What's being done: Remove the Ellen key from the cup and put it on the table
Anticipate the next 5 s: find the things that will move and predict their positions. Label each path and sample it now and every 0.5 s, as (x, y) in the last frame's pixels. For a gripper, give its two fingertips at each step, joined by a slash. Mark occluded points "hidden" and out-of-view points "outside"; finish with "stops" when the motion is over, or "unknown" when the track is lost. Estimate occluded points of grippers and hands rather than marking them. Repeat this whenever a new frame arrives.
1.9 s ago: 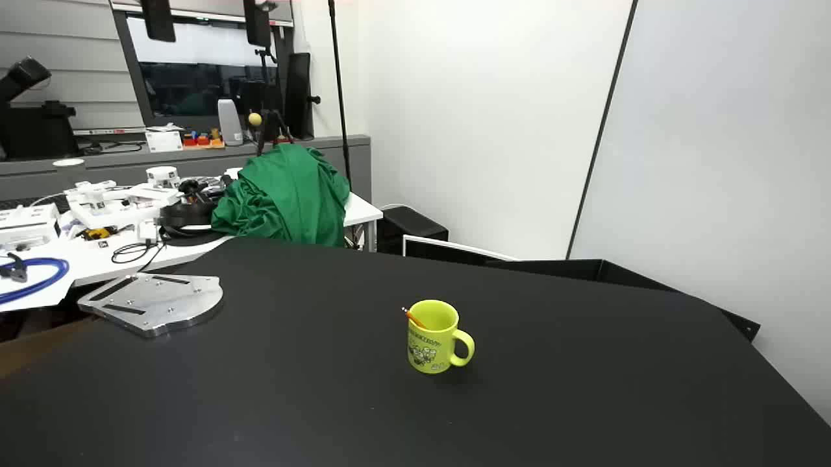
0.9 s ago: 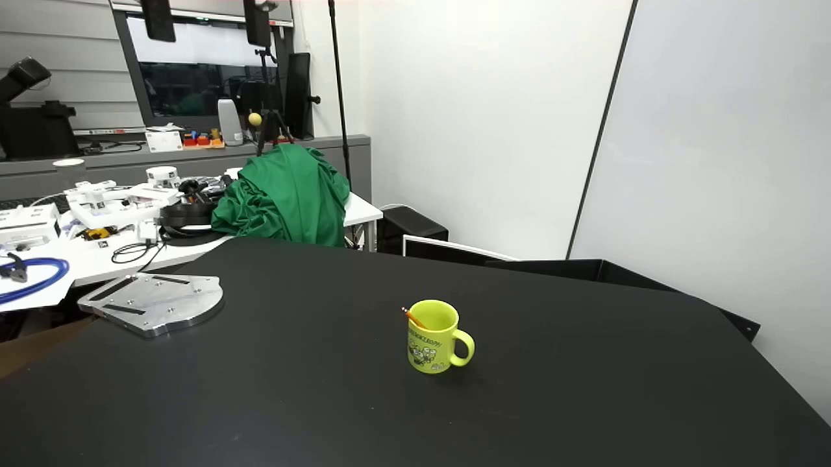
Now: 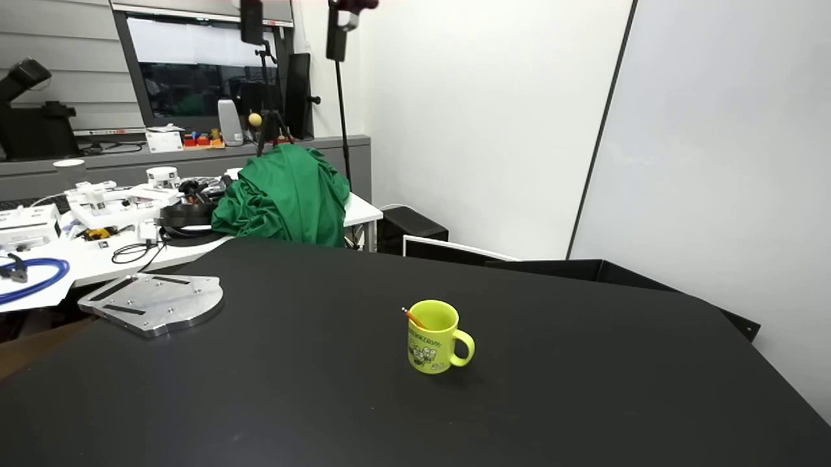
gripper: (331, 59)/(255, 43) (390, 102)/(337, 76) (414, 144)/(379, 122) (410, 190)/(388, 171) (415, 227)/(402, 207) (433, 250)/(420, 228) (429, 250)/(410, 226) (429, 252)/(409, 227) (420, 282)/(402, 256) (421, 306)/(404, 280) (419, 320)/(403, 294)

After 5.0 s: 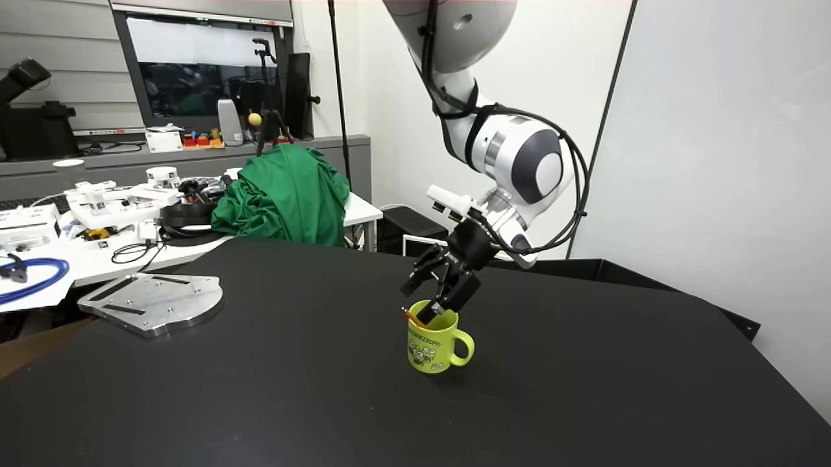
orange Allen key: (426, 331) (426, 331) (426, 331) (418, 319) (404, 300) (390, 281) (375, 298) (362, 313) (371, 317) (381, 320) (383, 331)
gripper: (419, 320)/(403, 294) (416, 327)/(401, 301) (410, 330)/(399, 310) (405, 321)/(402, 315) (389, 288)/(387, 285) (368, 254)/(366, 252) (357, 289)/(354, 287) (339, 313)/(337, 311) (343, 321)/(340, 318) (357, 331)/(355, 329) (362, 347)/(353, 333)

